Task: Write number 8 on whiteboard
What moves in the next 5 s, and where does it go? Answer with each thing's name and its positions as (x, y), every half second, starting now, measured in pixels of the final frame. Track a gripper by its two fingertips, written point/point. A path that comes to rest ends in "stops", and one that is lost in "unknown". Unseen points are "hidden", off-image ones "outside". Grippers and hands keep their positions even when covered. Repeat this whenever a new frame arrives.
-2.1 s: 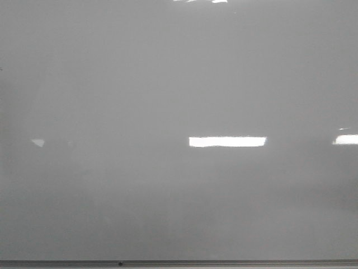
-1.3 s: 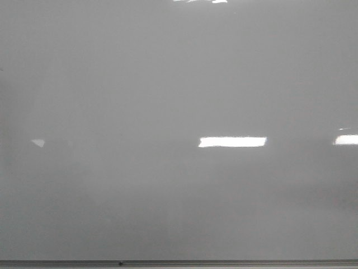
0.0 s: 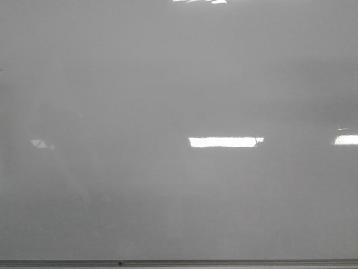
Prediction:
whiteboard marker with red magnet: hidden hidden hidden hidden hidden hidden (7, 111) (92, 84) (131, 68) (131, 68) (134, 68)
robot's left gripper: outside outside outside outside/(6, 146) outside/(19, 147) outside/(5, 150) (11, 156)/(19, 156) (86, 125)/(85, 130) (118, 119)/(114, 125) (119, 120)/(115, 125) (122, 114)/(118, 119)
robot's right gripper: outside outside outside outside outside outside outside outside (247, 23)/(262, 32) (135, 55)/(158, 57) (146, 60)/(156, 62)

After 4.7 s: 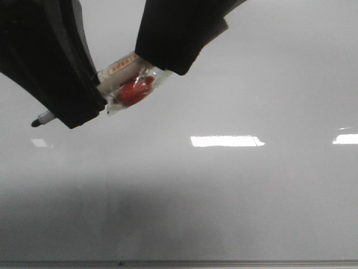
whiteboard marker with red magnet: (131, 68) (135, 67) (183, 77) (203, 83) (181, 81) (173, 108) (183, 154) (167, 165) (161, 136) (168, 96) (101, 71)
robot's left gripper: (119, 120)/(115, 125) (129, 98)/(123, 112) (84, 51)/(80, 62) outside outside stops
robot's right gripper: (140, 60)/(156, 61) (147, 60)/(157, 61) (213, 76)/(221, 75) (214, 73)/(224, 71) (187, 73)/(197, 71) (160, 118)/(170, 116) (211, 169)/(221, 166) (162, 188)/(172, 183) (184, 145)/(194, 142) (171, 112)/(181, 110) (112, 78)/(119, 68)

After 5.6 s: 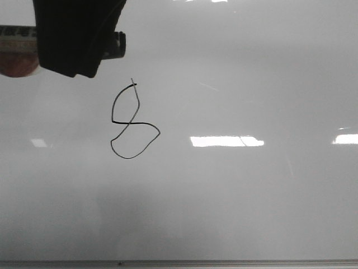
whiteboard marker with red magnet: (20, 45) (26, 45) (26, 54) (37, 64) (8, 20) hidden hidden (2, 114) (1, 117) stops
robot's left gripper: (7, 44)/outside (7, 50)/outside (6, 52)/(0, 63) (18, 89)/(19, 96) outside outside outside (11, 141)/(17, 140) (8, 137)/(19, 135) outside/(13, 127) outside
robot's right gripper: (48, 69)/(58, 56) (56, 71)/(66, 58) (53, 75)/(68, 54) outside outside outside stops

